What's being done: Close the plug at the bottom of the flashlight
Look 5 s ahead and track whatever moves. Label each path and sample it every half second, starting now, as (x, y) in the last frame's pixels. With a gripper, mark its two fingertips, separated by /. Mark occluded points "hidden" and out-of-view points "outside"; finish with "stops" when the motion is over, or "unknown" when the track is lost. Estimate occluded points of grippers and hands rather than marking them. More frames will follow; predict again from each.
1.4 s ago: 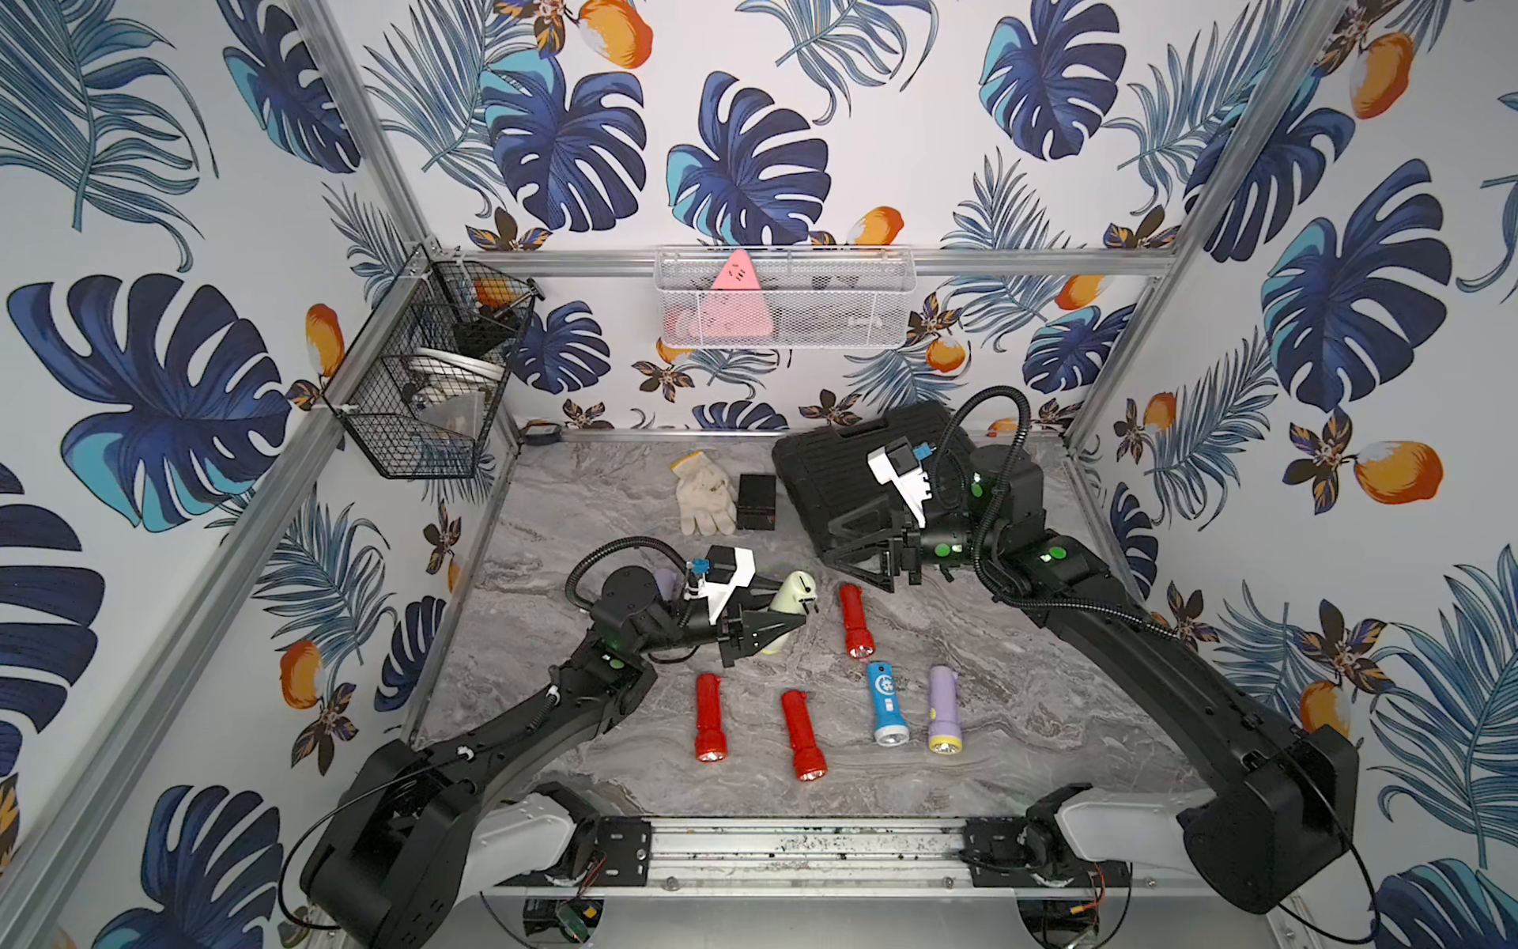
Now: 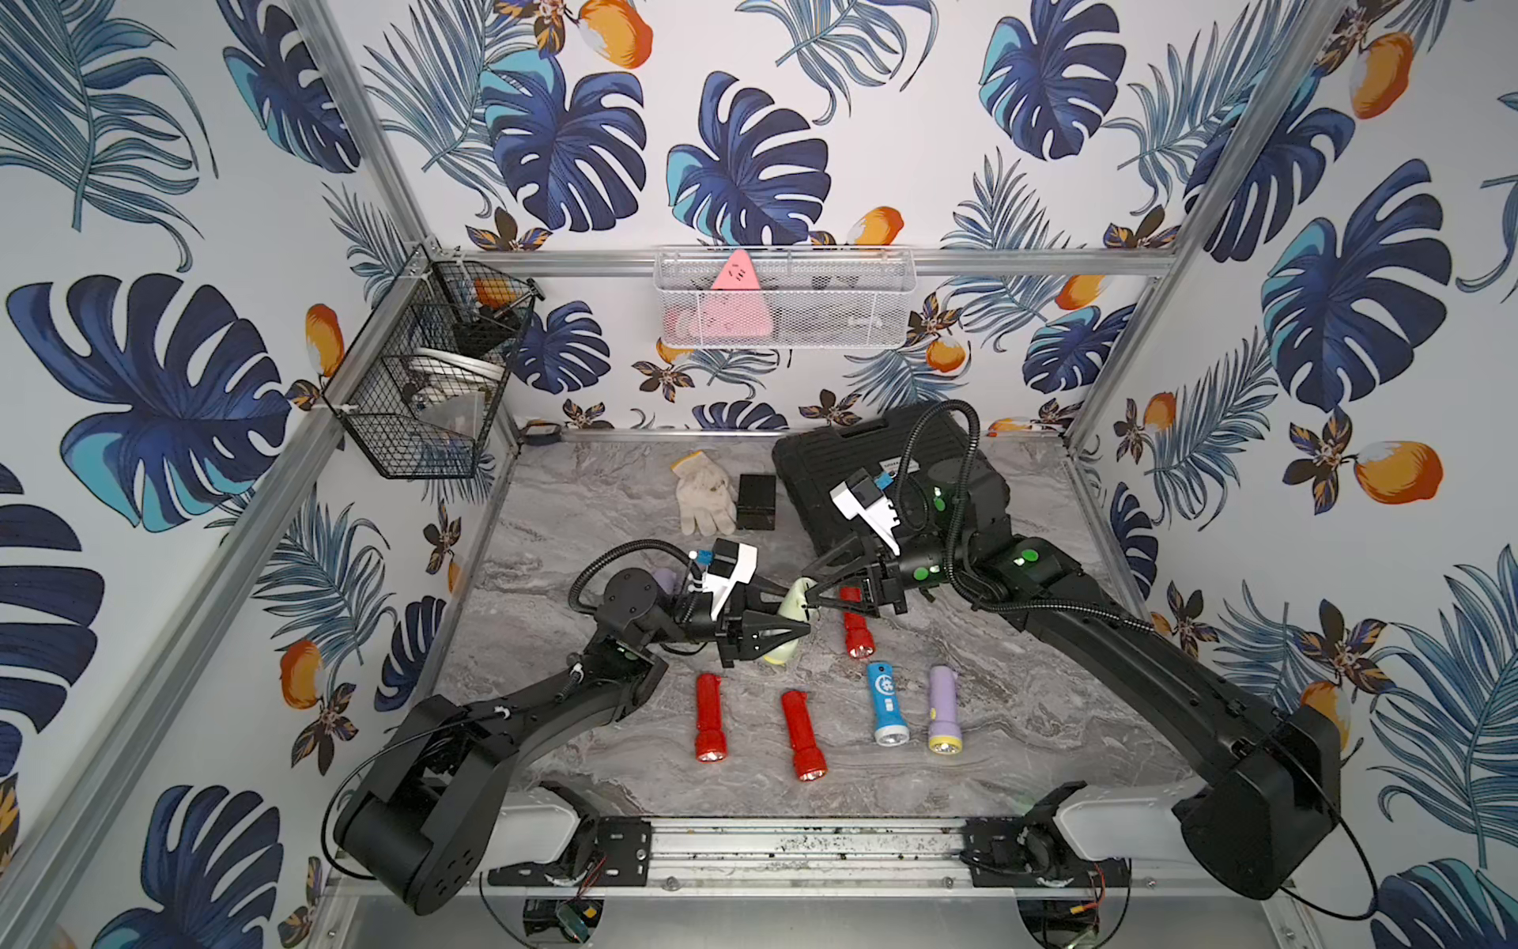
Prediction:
robot's right gripper: (806, 597)/(803, 577) (805, 599)/(801, 581) (808, 599)/(803, 575) (805, 595)/(801, 572) (800, 594)/(797, 583) (800, 591)/(797, 582) (810, 585)/(811, 546) (808, 605)/(805, 571) (804, 606)/(801, 581) (798, 607)/(795, 594) (792, 595)/(792, 594)

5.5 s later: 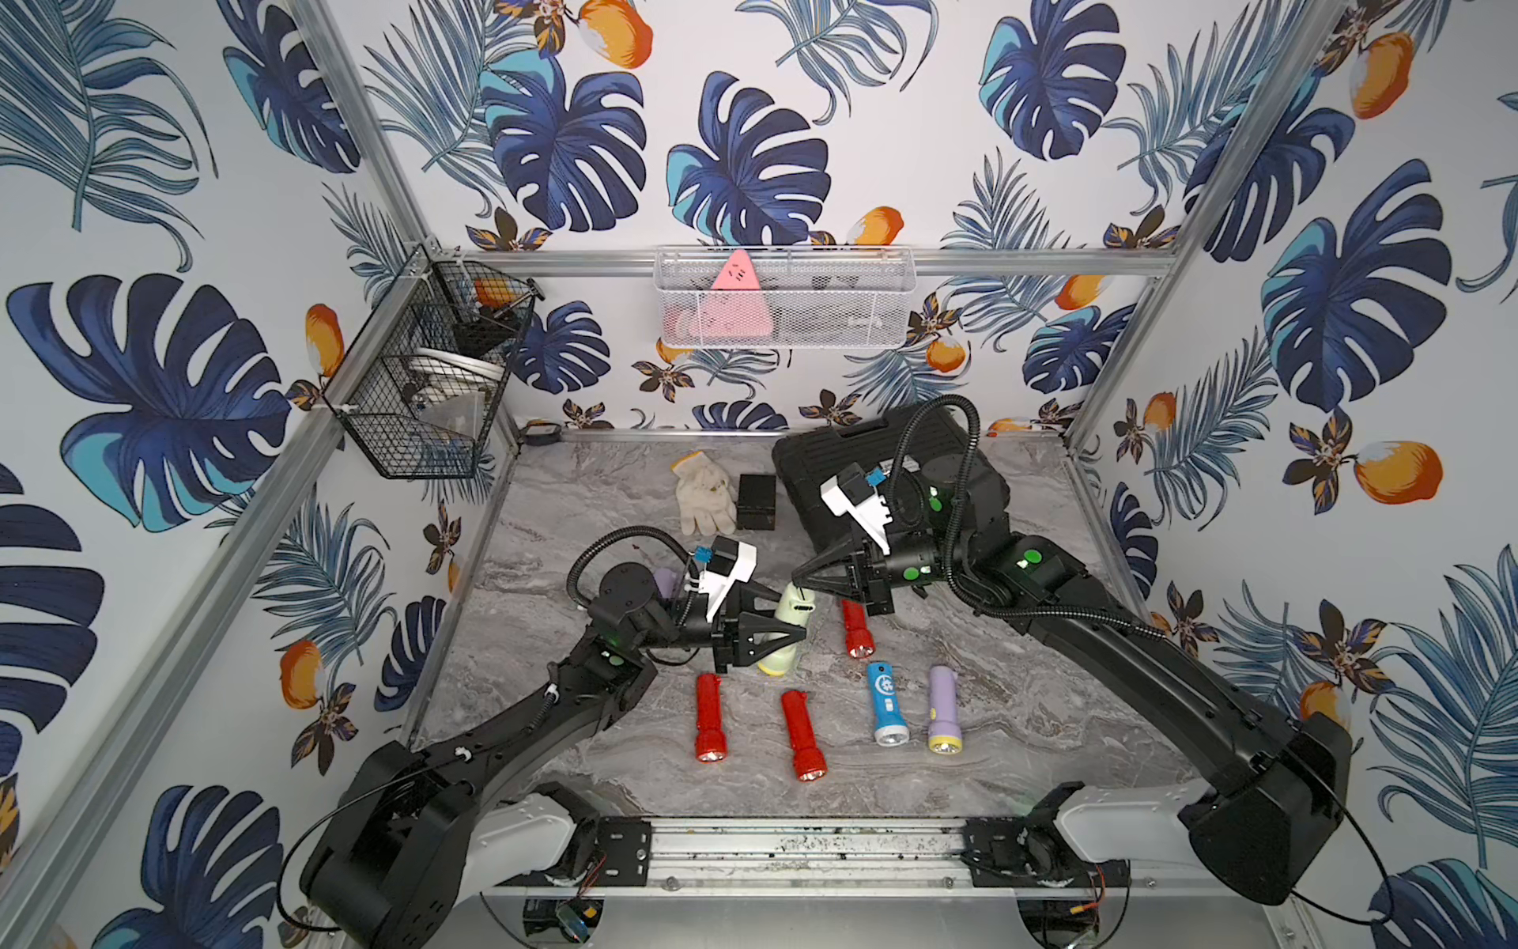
robot's left gripper: (805, 612)/(805, 634) (811, 620)/(809, 645) (817, 613)/(822, 637) (798, 579)/(816, 590) (778, 596)/(798, 601) (779, 608)/(798, 613) (772, 607)/(803, 615) (802, 585)/(839, 596) (826, 600)/(864, 614) (832, 613)/(866, 626) (834, 617)/(859, 626)
robot's right gripper: (795, 577)/(795, 576) (809, 524)/(823, 509) (856, 513)/(905, 506) (913, 508)/(963, 521) (922, 508)/(971, 523) (926, 506)/(975, 523) (927, 507)/(976, 523) stops

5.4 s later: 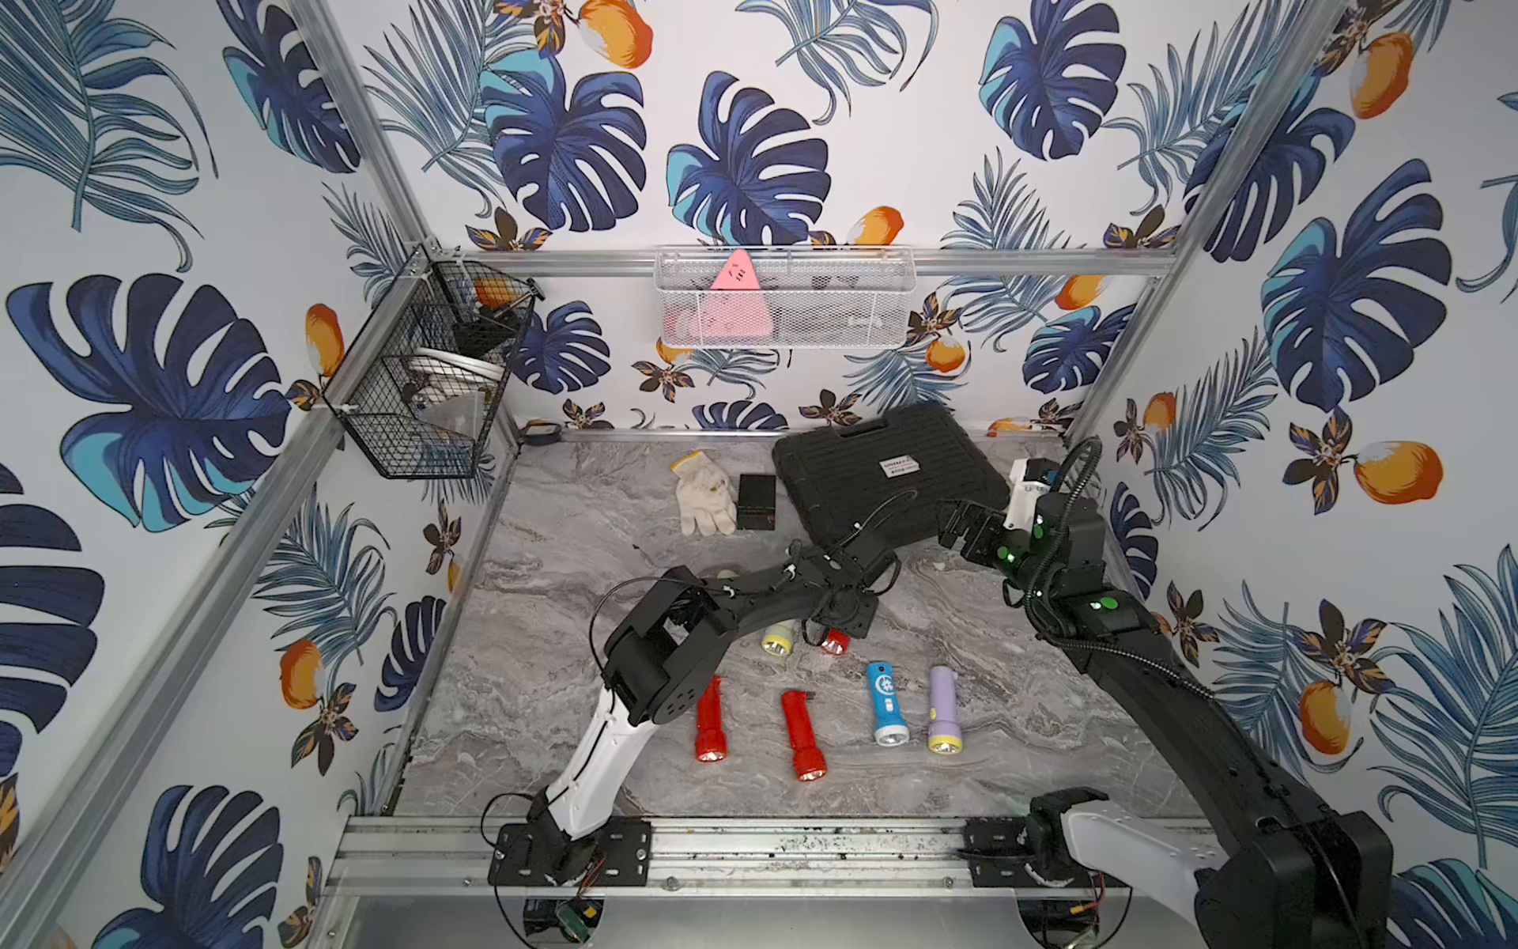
red flashlight: (847, 617) (831, 602) (815, 587) (798, 590) (791, 601) stops
robot's left gripper: (839, 615)/(858, 623) (841, 596)/(862, 604) (817, 572)/(837, 586) (800, 575)/(818, 593) (799, 585)/(814, 608) stops
robot's right gripper: (937, 504)/(988, 521) (948, 493)/(1001, 509) (925, 492)/(972, 500) (883, 507)/(904, 495) (823, 548)/(824, 520) (808, 578)/(806, 551) (807, 578)/(805, 560) (805, 571)/(804, 563) (806, 578)/(806, 564) (800, 573)/(800, 569) (804, 562)/(804, 561)

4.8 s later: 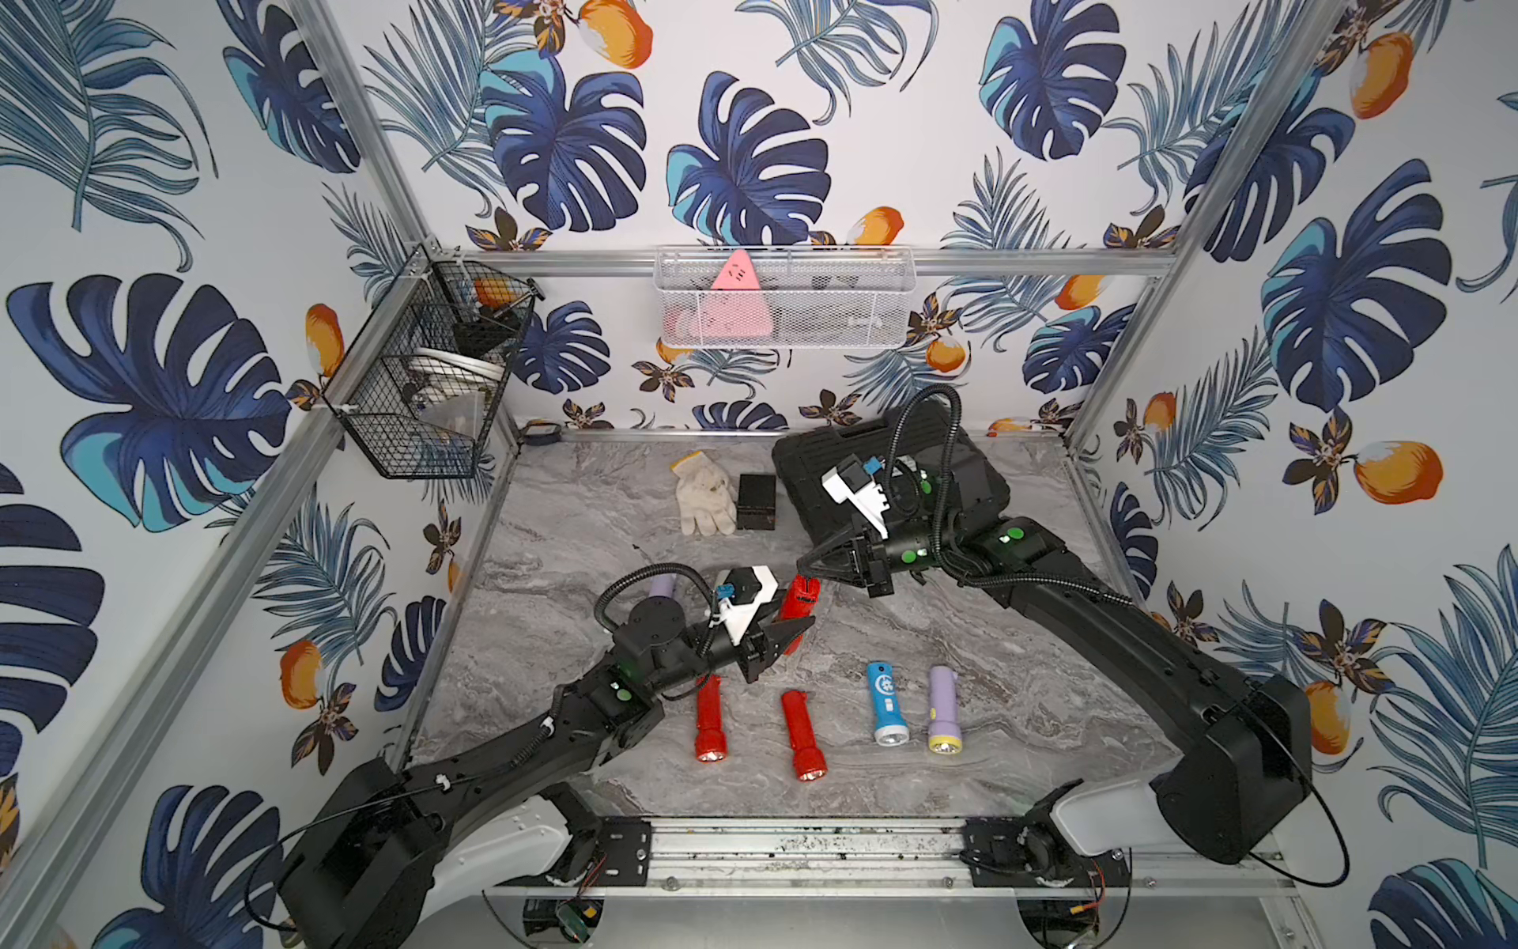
red flashlight: (795, 614) (794, 603) (793, 603) (792, 604) (794, 609) (795, 600) (801, 588) (815, 588) (834, 606) (851, 619) (853, 619)
robot's left gripper: (799, 594)/(812, 616) (799, 583)/(813, 606) (800, 582)/(814, 605) (799, 584)/(813, 607) (798, 590)/(811, 612) (799, 580)/(813, 604) (806, 558)/(822, 579) (813, 571)/(833, 582) (824, 600)/(846, 606) (842, 612)/(863, 619) (845, 614)/(866, 622)
robot's right gripper: (798, 569)/(798, 569) (814, 554)/(818, 540) (807, 573)/(812, 550) (802, 572)/(804, 559) (799, 565)/(799, 563) (815, 539)/(815, 537) (848, 520)/(874, 509) (932, 518)/(986, 532) (947, 514)/(996, 536) stops

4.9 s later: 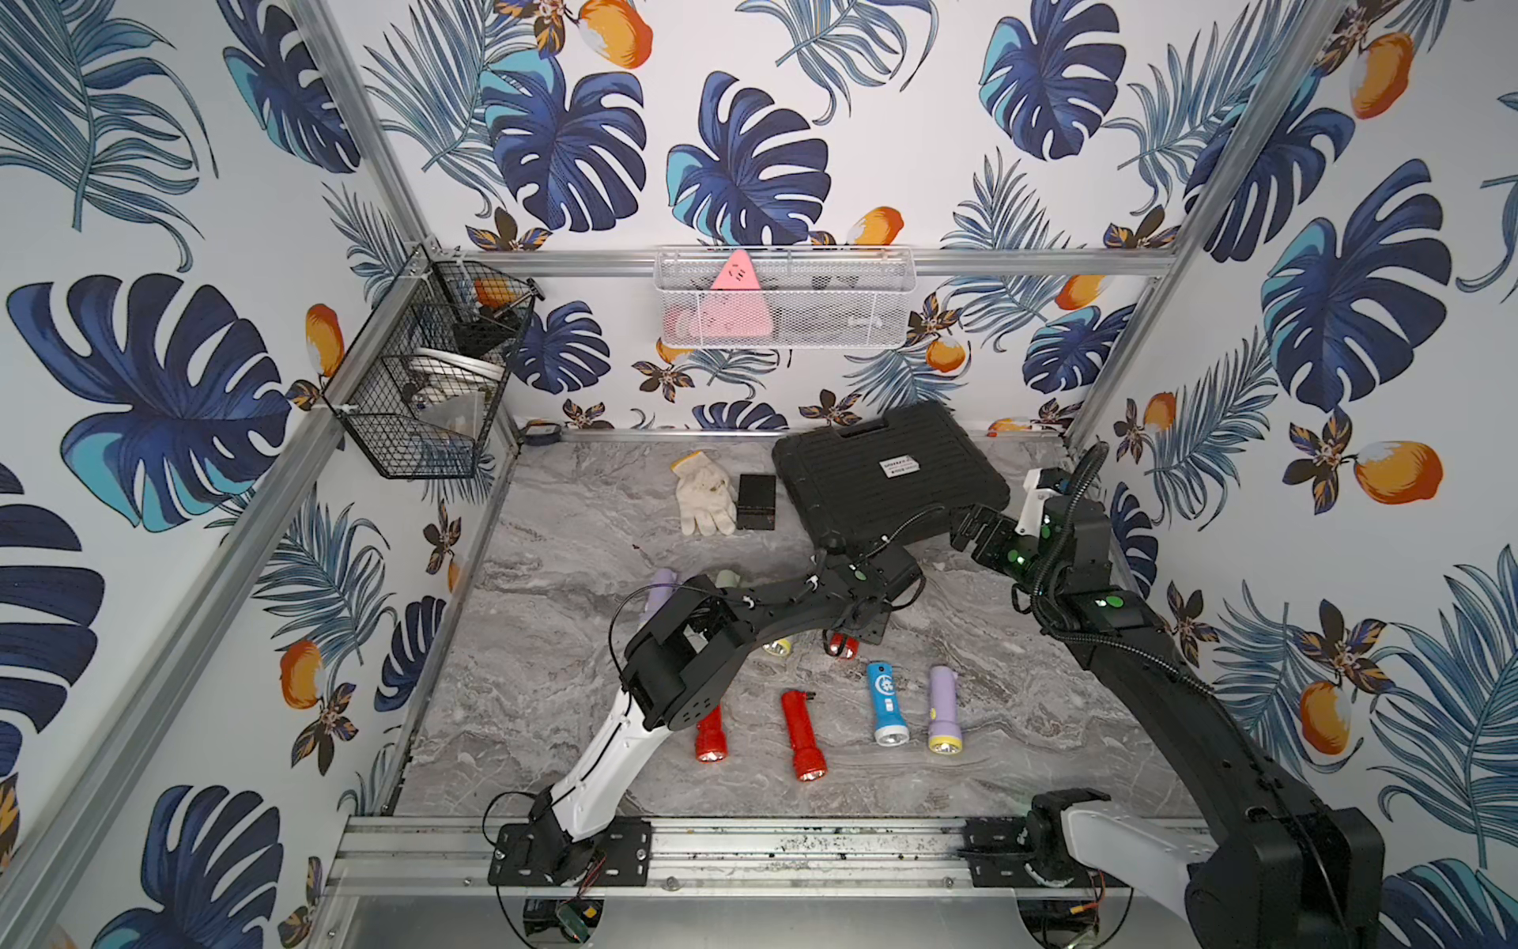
red flashlight: (709, 716) (709, 716) (709, 716) (709, 716) (709, 716) (709, 716) (709, 716) (702, 716) (719, 683) (754, 633) (776, 615)
robot's left gripper: (843, 616)/(864, 624) (838, 611)/(877, 625) (824, 577)/(865, 591) (702, 613)/(747, 621) (680, 663)/(720, 670) (682, 682)/(723, 689) (688, 693)/(726, 699) (696, 696)/(720, 700) (715, 666)/(736, 669) (759, 604)/(779, 611) (791, 567)/(809, 579)
robot's right gripper: (951, 511)/(1000, 534) (953, 510)/(1002, 533) (960, 508)/(1010, 530) (953, 510)/(1004, 531) (951, 511)/(1002, 532) (952, 511)/(1003, 532) (952, 511)/(1004, 532) (954, 511)/(1006, 532) (954, 511)/(1006, 532) (945, 500)/(996, 520) (888, 489)/(923, 496)

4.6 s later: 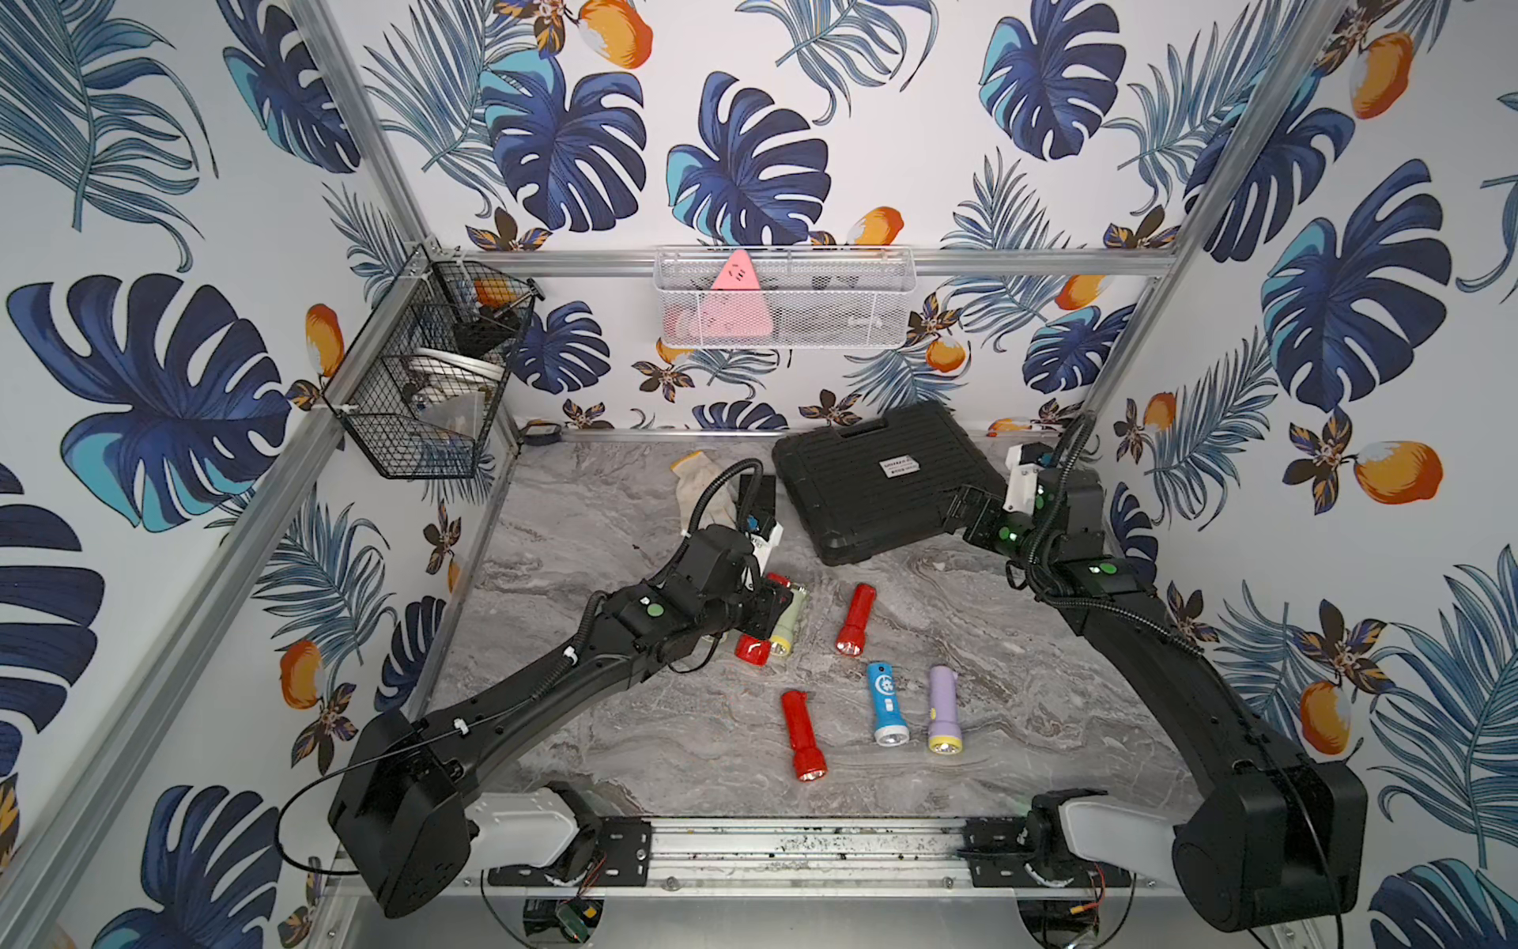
red flashlight: (764, 619) (781, 614) (795, 611) (800, 619) (805, 627) (809, 633) (808, 636) (806, 638) (803, 642) (800, 647) (804, 633)
robot's left gripper: (771, 590)/(790, 598) (797, 564)/(814, 577) (813, 579)/(825, 599) (826, 595)/(831, 620) (830, 603)/(833, 628) (832, 606)/(834, 631) (831, 606)/(833, 630) (831, 613)/(831, 638) (830, 617)/(830, 641) (826, 621)/(827, 644) (828, 605)/(827, 633)
robot's right gripper: (936, 495)/(984, 513) (863, 497)/(895, 494) (848, 539)/(860, 512) (835, 580)/(834, 551) (820, 597)/(819, 571) (825, 608)/(822, 580) (822, 614)/(821, 592) (825, 615)/(823, 591) (820, 614)/(817, 599) (814, 608)/(813, 602) (810, 613)/(810, 612)

